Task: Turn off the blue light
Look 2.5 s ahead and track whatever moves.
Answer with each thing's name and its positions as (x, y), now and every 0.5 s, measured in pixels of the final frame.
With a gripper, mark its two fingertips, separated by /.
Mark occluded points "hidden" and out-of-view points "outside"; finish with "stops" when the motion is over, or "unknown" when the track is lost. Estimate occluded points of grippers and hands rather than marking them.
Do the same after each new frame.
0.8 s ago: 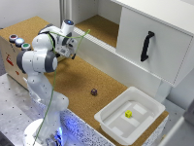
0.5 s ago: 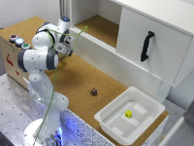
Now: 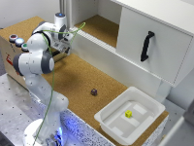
gripper: (63, 49)/(63, 48) (67, 48)/(58, 45) (67, 48)/(58, 44) (58, 37)/(47, 36) (40, 28)/(28, 29) (26, 27)/(16, 29)

